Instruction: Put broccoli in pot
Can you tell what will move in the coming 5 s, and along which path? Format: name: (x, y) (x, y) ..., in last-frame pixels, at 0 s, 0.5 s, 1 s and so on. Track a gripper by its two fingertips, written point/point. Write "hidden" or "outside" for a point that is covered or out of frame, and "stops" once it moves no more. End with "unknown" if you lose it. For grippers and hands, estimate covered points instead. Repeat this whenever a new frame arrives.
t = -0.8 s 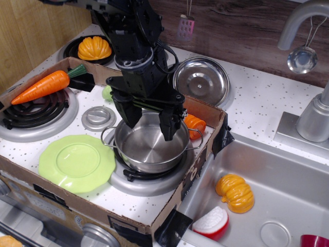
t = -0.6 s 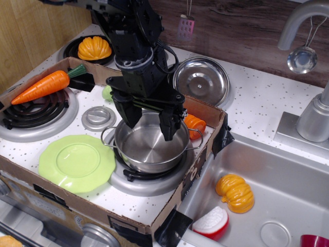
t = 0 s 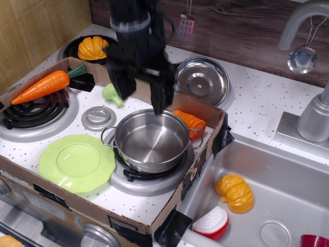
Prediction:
green toy broccoli: (113, 94) (113, 94) (113, 94) (113, 94) (113, 95) (113, 95) (113, 96) (111, 92) (107, 73) (109, 58) (122, 89)
black robot gripper: (125, 100)/(159, 114) (120, 73)/(150, 92) (111, 74)/(136, 92) (102, 75)/(123, 92) (100, 83)/(121, 98) (101, 93)/(122, 107) (101, 100)/(122, 112) (100, 98)/(121, 109) (95, 79)/(119, 91) (94, 64)/(123, 75) (104, 91)/(136, 99)

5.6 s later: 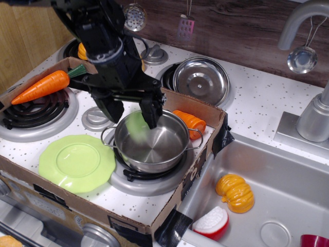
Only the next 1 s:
green toy broccoli: (137, 127) (136, 132) (136, 135)

